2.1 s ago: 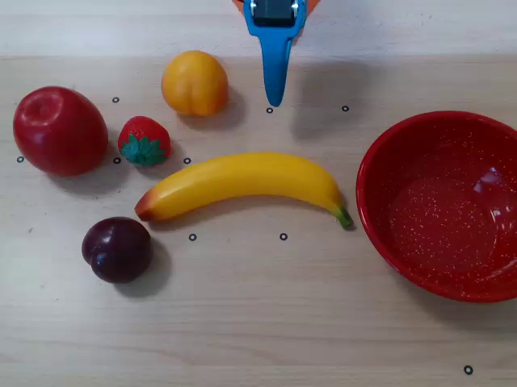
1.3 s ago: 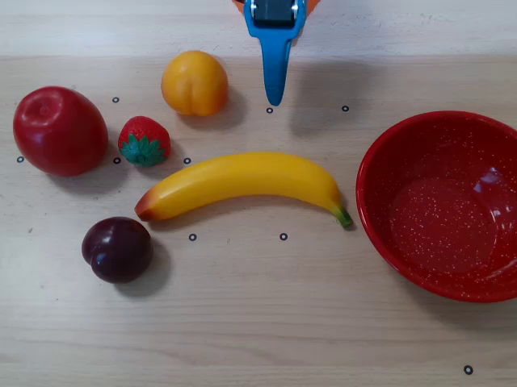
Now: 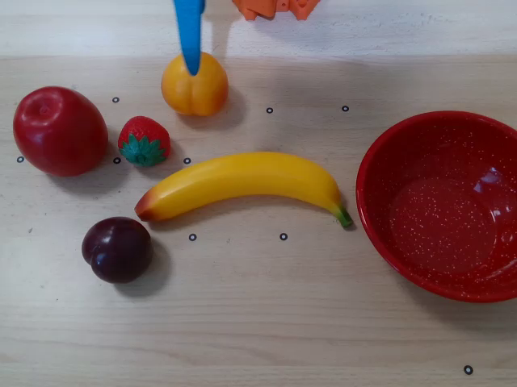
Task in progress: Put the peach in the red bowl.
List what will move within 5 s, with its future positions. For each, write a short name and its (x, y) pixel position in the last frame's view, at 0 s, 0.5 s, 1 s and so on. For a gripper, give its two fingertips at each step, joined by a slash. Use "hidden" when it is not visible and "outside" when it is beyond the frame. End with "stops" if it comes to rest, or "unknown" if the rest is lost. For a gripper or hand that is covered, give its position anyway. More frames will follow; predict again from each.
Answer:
blue robot gripper: (193, 73)/(195, 66) (185, 85)/(191, 52) (190, 102)/(195, 58) (196, 119)/(198, 64) (201, 136)/(201, 71) (201, 139)/(201, 73) (202, 141)/(202, 73) (201, 142)/(202, 74) (200, 139)/(202, 75) (200, 135)/(201, 75) (200, 127)/(203, 75)

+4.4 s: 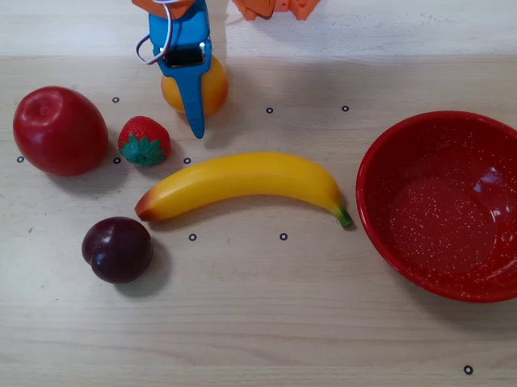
yellow-orange peach: (195, 83) (197, 81) (199, 79) (210, 45) (288, 16) (472, 105) (433, 157) (453, 198) (470, 231) (472, 234) (475, 238)
blue robot gripper: (200, 136)/(201, 75) (200, 128)/(203, 75) (201, 120)/(204, 74) (201, 84)/(212, 51) (274, 40)/(280, 23) (515, 131)/(438, 114) (477, 187)/(406, 164) (430, 165)/(396, 152) (366, 133)/(361, 129) (257, 84)/(258, 81) (252, 104)/(252, 101)

